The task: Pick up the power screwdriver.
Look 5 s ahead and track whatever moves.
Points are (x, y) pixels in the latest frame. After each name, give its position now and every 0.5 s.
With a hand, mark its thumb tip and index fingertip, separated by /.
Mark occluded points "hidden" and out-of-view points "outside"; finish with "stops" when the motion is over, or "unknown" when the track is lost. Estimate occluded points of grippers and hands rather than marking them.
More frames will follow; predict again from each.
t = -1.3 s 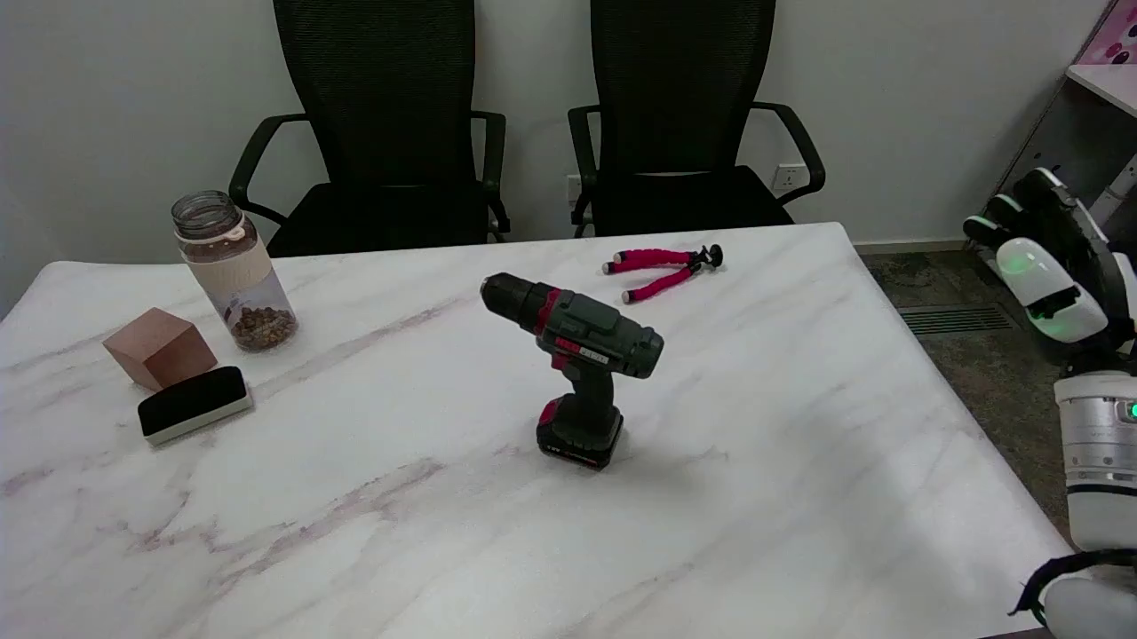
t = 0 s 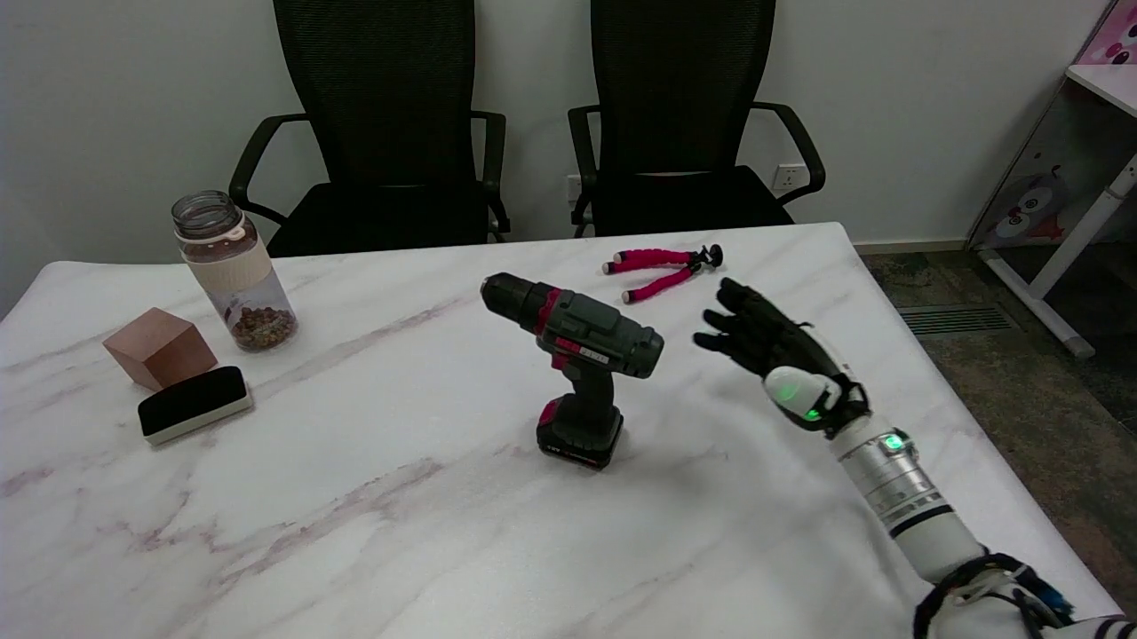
black and red power screwdriver: (577, 364) (577, 364) (577, 364) (577, 364) (577, 364) (577, 364) (577, 364) (588, 367) (592, 366) (591, 357) (584, 325)
black and white five-fingered robot hand: (771, 380)/(725, 282) (685, 401)/(657, 284) (633, 417)/(614, 287) (594, 418)/(587, 282) (568, 413)/(571, 282) (549, 406)/(561, 285) (542, 401)/(558, 286) (538, 387)/(549, 295) (537, 375)/(542, 346) (533, 365)/(549, 342) (524, 334)/(546, 313)

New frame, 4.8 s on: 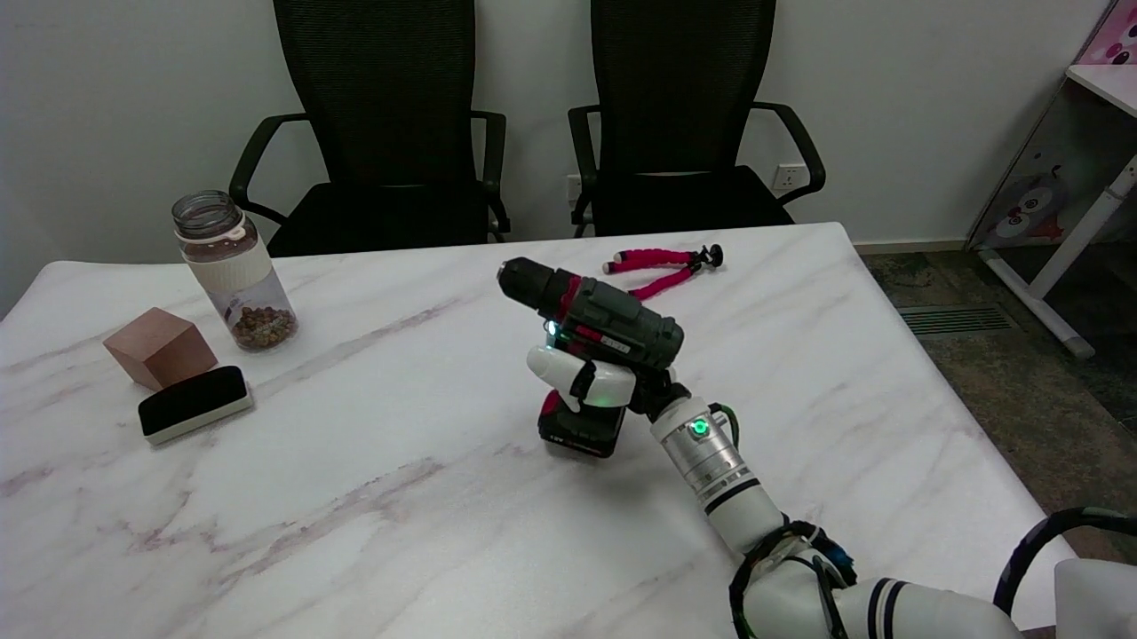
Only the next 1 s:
black and red power screwdriver: (590, 351) (576, 286) (540, 227)
black and white five-fingered robot hand: (531, 359)/(552, 339) (513, 296)/(537, 275) (476, 236)/(503, 215)

